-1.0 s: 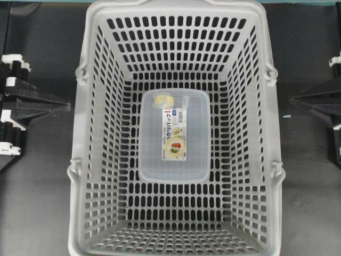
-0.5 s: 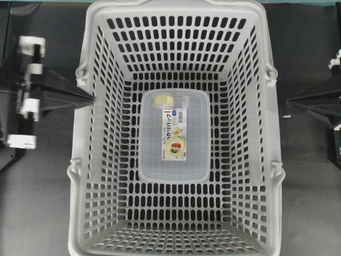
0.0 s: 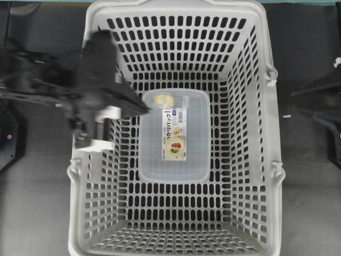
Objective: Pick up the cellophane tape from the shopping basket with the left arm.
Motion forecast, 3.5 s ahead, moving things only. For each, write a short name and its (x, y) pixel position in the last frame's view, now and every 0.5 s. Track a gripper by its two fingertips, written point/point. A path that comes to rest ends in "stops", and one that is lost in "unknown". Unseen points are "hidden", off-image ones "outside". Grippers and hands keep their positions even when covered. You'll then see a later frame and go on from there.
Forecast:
yellowish cellophane tape roll: (175, 146) (175, 146) (175, 146) (175, 146) (175, 146) (175, 146) hidden (176, 126)
robot's left gripper: (149, 109)/(149, 113) (171, 113)/(170, 126) (180, 114)/(177, 154) (181, 124)/(176, 162) (180, 128)/(176, 164) (176, 131)/(172, 162) (177, 130)/(175, 153) (176, 109)/(172, 137)
robot's right gripper: (306, 119)/(303, 91) (308, 133)/(304, 87) (311, 132)/(308, 86) (311, 133)/(307, 87) (311, 132)/(308, 86) (311, 133)/(307, 87) (312, 133)/(308, 87) (315, 132)/(311, 86)

